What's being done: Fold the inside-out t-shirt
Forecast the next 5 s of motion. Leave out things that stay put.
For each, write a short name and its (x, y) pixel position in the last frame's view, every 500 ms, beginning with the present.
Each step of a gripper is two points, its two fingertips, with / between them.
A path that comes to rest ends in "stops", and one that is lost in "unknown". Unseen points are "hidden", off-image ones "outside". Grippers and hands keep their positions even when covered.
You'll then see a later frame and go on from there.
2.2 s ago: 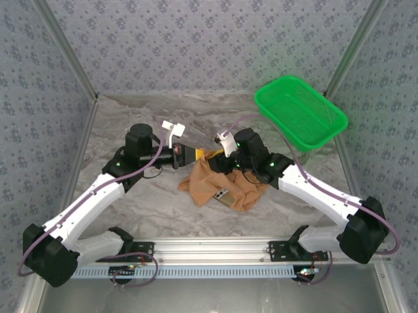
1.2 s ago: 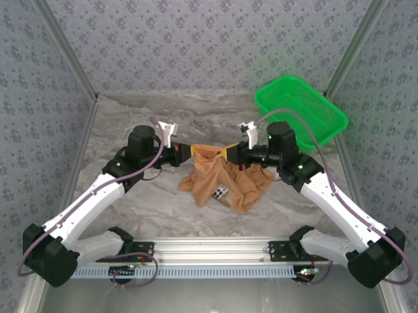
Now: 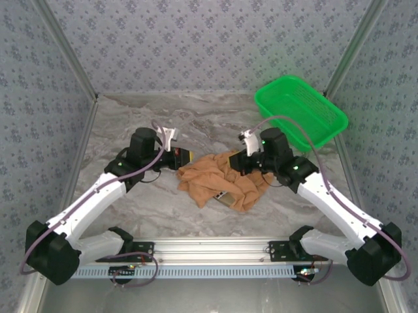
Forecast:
robot's left gripper: (192, 155)/(192, 155) (161, 156)/(165, 155) (151, 160)/(155, 158) (152, 163)/(157, 161) (175, 171)/(183, 168) (186, 181)/(196, 179) (191, 180)/(195, 180) (191, 184)/(194, 183) (179, 161)/(179, 161) (168, 159)/(168, 159) (164, 161)/(164, 161)
robot's right gripper: (228, 160)/(230, 159) (194, 174)/(202, 169) (181, 174)/(192, 165) (191, 172)/(191, 172) (208, 186)/(209, 186) (213, 182)/(213, 181) (213, 181)/(213, 181) (214, 181)/(214, 180) (205, 171)/(209, 169) (236, 163)/(247, 161) (234, 168)/(245, 164)

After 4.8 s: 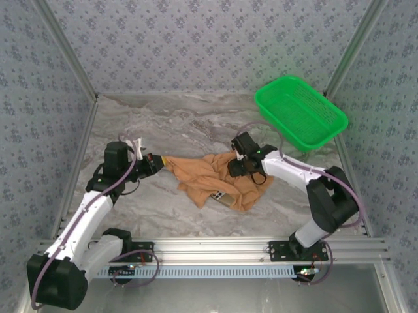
orange t-shirt: (220, 177) (219, 176) (217, 170) (214, 156) (209, 171) (208, 172) (208, 172) (208, 172) (211, 169) (206, 163) (204, 164)
robot's left gripper: (164, 160)/(164, 160) (162, 160)/(162, 160) (140, 137)/(140, 137) (124, 117)/(124, 117) (133, 146)/(133, 146) (134, 145)/(134, 145) (135, 145)/(135, 145) (135, 145)/(135, 145) (135, 144)/(135, 144) (110, 114)/(110, 114) (124, 139)/(124, 139)
robot's right gripper: (233, 170)/(245, 167) (238, 167)/(241, 165) (260, 142)/(261, 142) (270, 139)/(271, 139) (260, 162)/(264, 162) (253, 162)/(261, 163) (249, 162)/(257, 163) (252, 161)/(253, 161) (266, 145)/(266, 145) (286, 128)/(287, 128) (274, 164)/(275, 165)

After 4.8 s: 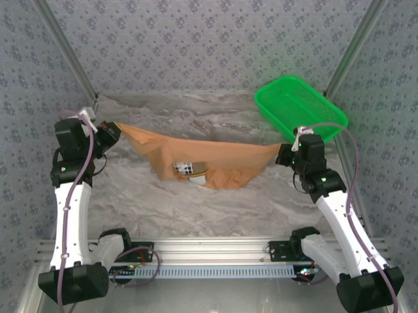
orange t-shirt: (202, 158) (207, 171) (208, 172) (208, 172) (207, 171) (208, 172) (209, 173) (209, 173) (197, 168) (198, 147) (199, 124)
robot's left gripper: (117, 126)/(117, 126) (132, 159)/(132, 159) (135, 167)/(135, 167) (136, 166)/(136, 166) (135, 163)/(135, 163) (134, 159)/(134, 159) (135, 159)/(135, 159) (134, 159)/(134, 159) (129, 150)/(129, 150) (99, 101)/(99, 101) (43, 66)/(43, 66)
robot's right gripper: (283, 147)/(284, 147) (263, 191)/(264, 192) (263, 188)/(271, 190) (257, 188)/(265, 189) (260, 183)/(260, 183) (266, 190)/(266, 190) (260, 195)/(268, 197) (257, 195)/(259, 195) (263, 162)/(264, 162) (281, 106)/(281, 106) (337, 85)/(338, 85)

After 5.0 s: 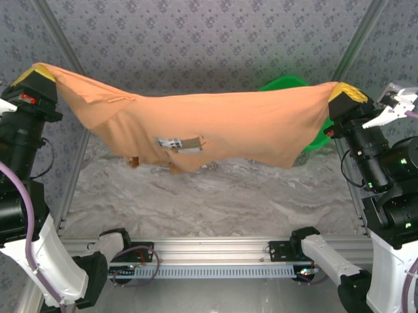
orange t-shirt: (199, 124) (186, 93) (174, 63) (179, 79) (196, 126) (214, 173) (214, 173) (211, 170) (204, 163) (198, 155) (197, 154)
robot's left gripper: (42, 65)/(42, 65) (57, 26)/(57, 26) outside (139, 138)/(139, 138) (155, 196)/(155, 196) (147, 206)/(153, 200) (154, 160)/(165, 154) (174, 130)/(185, 126) (163, 126)/(172, 121) (154, 111)/(163, 105) (148, 116)/(159, 109)
robot's right gripper: (338, 84)/(338, 84) (302, 45)/(302, 45) outside (270, 137)/(271, 137) (273, 179)/(274, 180) (283, 191)/(290, 194) (261, 160)/(271, 162) (250, 137)/(259, 139) (240, 128)/(247, 130) (233, 123)/(241, 124) (250, 154)/(260, 155)

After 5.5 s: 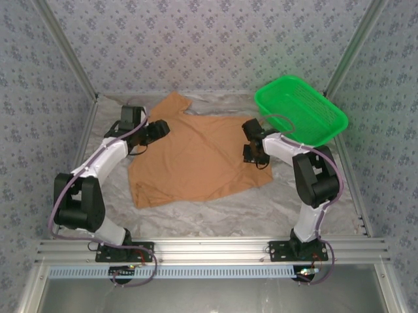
orange t-shirt: (197, 154) (197, 154) (197, 155) (197, 156) (197, 156) (197, 156) (196, 163) (196, 164) (197, 160) (200, 152) (201, 146)
robot's left gripper: (156, 135)/(167, 129) (153, 137)/(164, 131) (146, 177)/(159, 170) (146, 199)/(155, 195) (152, 204)/(154, 203) (159, 210)/(159, 210) (163, 231)/(169, 228) (154, 191)/(164, 185) (161, 145)/(171, 140) (169, 129)/(178, 125) (169, 124)/(178, 120)
robot's right gripper: (249, 159)/(257, 160) (254, 163)/(257, 163) (265, 181)/(267, 181) (269, 193)/(271, 193) (268, 193)/(270, 194) (270, 193)/(272, 194) (273, 195)/(276, 196) (277, 192)/(279, 192) (276, 189)/(279, 189) (275, 178)/(277, 178) (271, 160)/(272, 161)

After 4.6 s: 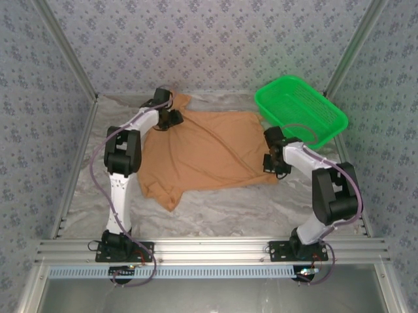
robot's left gripper: (170, 125)/(179, 121) (165, 132)/(175, 127) (144, 179)/(155, 174) (151, 182)/(160, 177) (153, 188)/(154, 187) (147, 211)/(156, 205) (158, 199)/(170, 198) (152, 199)/(164, 197) (147, 213)/(159, 207) (145, 211)/(158, 206) (150, 208)/(160, 204)

